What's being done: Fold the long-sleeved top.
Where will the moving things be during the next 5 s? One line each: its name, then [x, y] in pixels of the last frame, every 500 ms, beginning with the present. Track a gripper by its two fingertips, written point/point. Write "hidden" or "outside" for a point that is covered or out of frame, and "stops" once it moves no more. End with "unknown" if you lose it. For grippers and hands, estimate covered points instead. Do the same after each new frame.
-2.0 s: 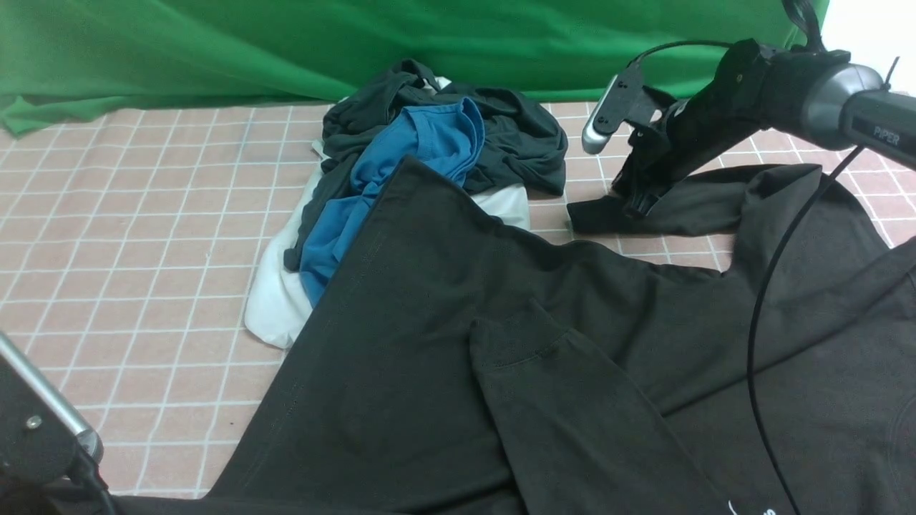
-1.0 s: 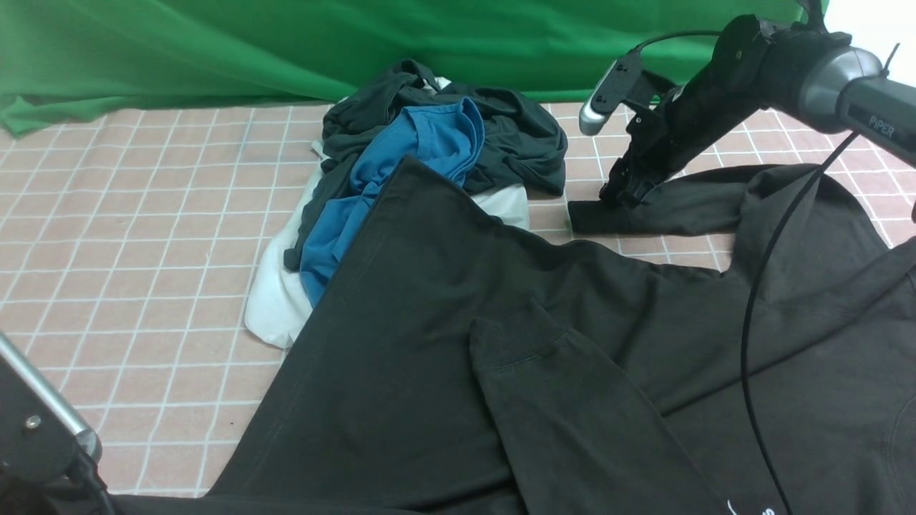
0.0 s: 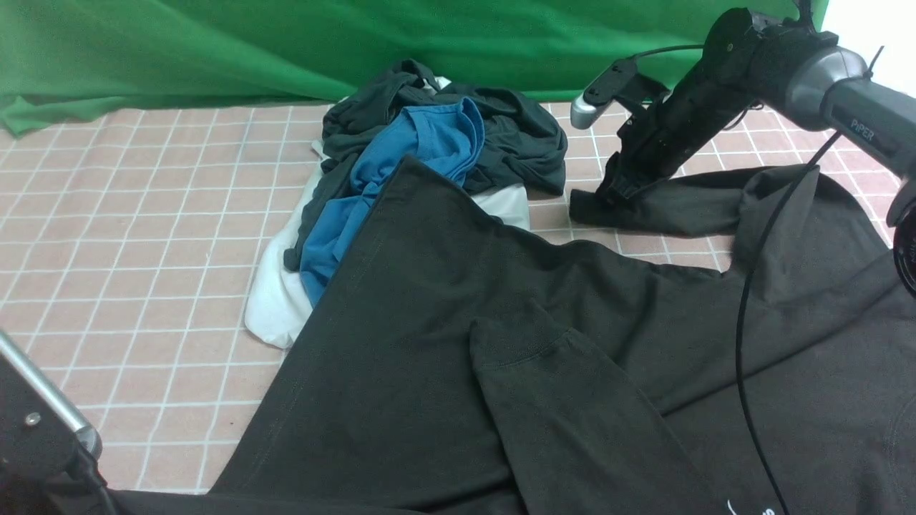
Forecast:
robot's right gripper: [627, 260]/[633, 254] [743, 126]/[750, 123] [829, 55]/[838, 52] [829, 94]/[840, 92] [782, 164]/[793, 161] [705, 374]/[720, 368] [696, 466]/[743, 429] [668, 499]/[727, 486] outside outside outside

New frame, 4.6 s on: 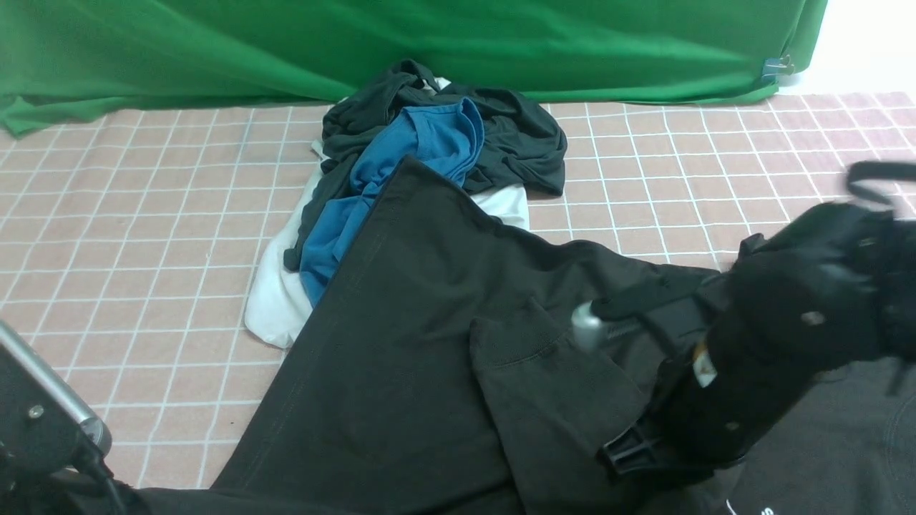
robot's right gripper: outside outside outside outside outside outside [630, 407]/[639, 406] [533, 328]/[543, 325] [479, 327]/[509, 319] [561, 311]/[598, 283] [729, 510]/[746, 481]

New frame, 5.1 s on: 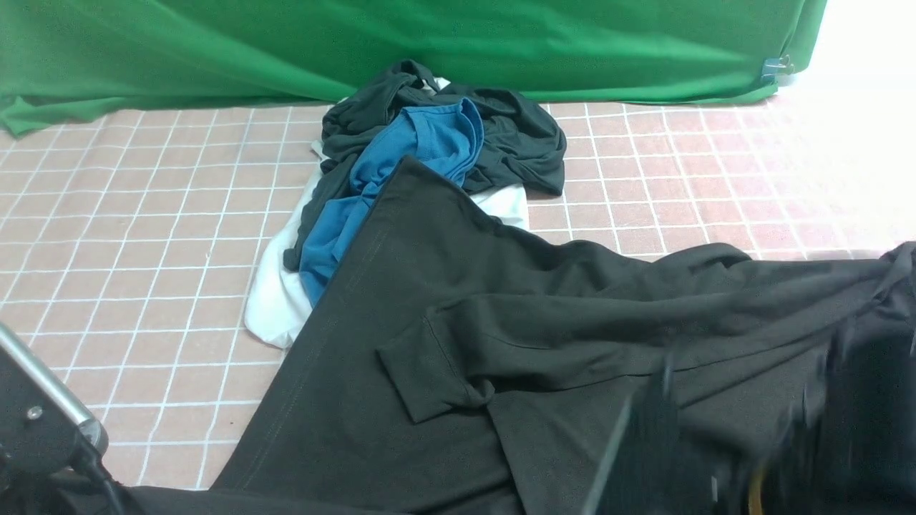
dark grey long-sleeved top: [601, 392] [601, 392] [601, 392] [601, 392] [588, 383] [584, 363] [593, 332] [598, 310] stops
robot's left gripper: outside outside outside outside [45, 444]/[49, 448] [182, 304]/[185, 307] [263, 200]/[265, 203] [315, 171]/[318, 173] [303, 114]/[333, 138] [331, 105]/[338, 108] [370, 310]/[371, 312]
robot's right gripper: outside outside outside outside outside [890, 460]/[896, 457] [895, 351]/[899, 350] [901, 330]/[907, 329] [896, 252]/outside [726, 325]/[729, 325] [838, 255]/[843, 255]

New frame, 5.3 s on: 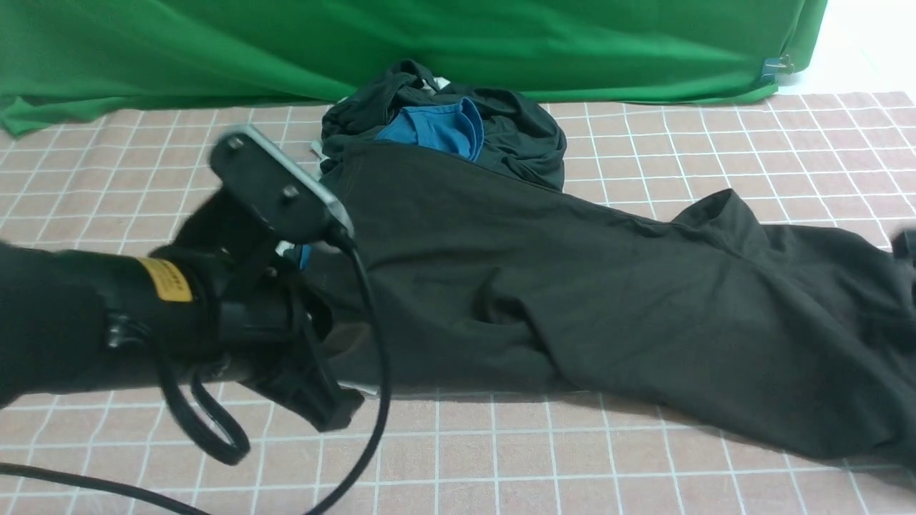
dark grey long-sleeved top: [598, 306] [598, 306] [598, 306] [598, 306] [599, 306] [601, 306] [629, 319] [667, 337] [692, 348] [691, 339] [697, 316]

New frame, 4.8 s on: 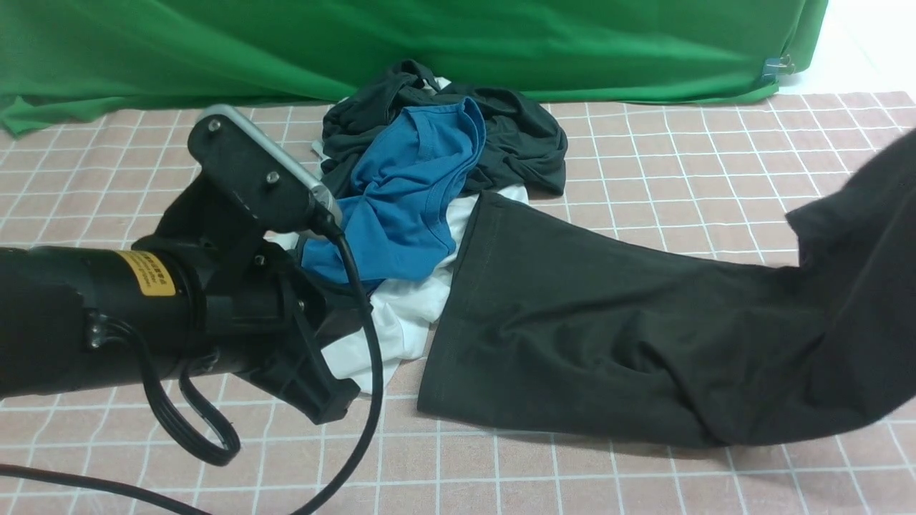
dark grey long-sleeved top: [694, 326] [703, 295] [663, 292] [611, 297] [598, 310] [595, 323] [592, 326] stops
robot's left gripper: [341, 338]/[343, 340] [339, 340]/[341, 342] [272, 300]/[274, 302] [269, 306]/[271, 307] [267, 307]/[269, 308] [285, 334]/[287, 336] [401, 306]/[408, 310] [434, 294]/[471, 339] [481, 369]/[494, 435] [482, 378]/[463, 442] [455, 395]/[434, 449]
robot's right gripper: outside [865, 110]/[872, 117] [623, 163]/[631, 168] [488, 181]/[496, 184] [457, 186]/[488, 200] [626, 200]/[641, 198] [648, 390]/[653, 388] [692, 422]/[699, 419] [763, 381]/[774, 377] stops

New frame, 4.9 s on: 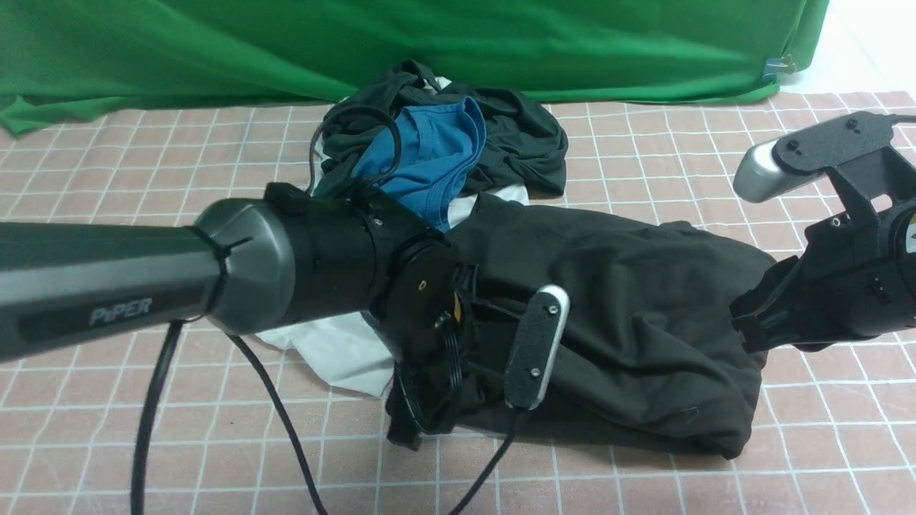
dark grey long-sleeved top: [587, 328] [584, 326] [583, 326] [579, 325] [568, 322] [567, 317] [595, 307] stops
robot's left gripper: [462, 396]/[441, 455] [419, 397]/[416, 404] [383, 374]/[379, 380] [369, 362]/[365, 376] [368, 322]/[369, 374] [321, 204]/[322, 207] [247, 252]/[249, 255] [99, 290]/[102, 292] [67, 315]/[70, 317] stops
robot's right gripper: [761, 380]/[772, 376] [760, 380]/[773, 375] [762, 388]/[778, 383] [775, 401]/[827, 402] [728, 408]/[789, 428] [745, 391]/[757, 392] [761, 337]/[789, 337] [912, 255]/outside outside outside outside

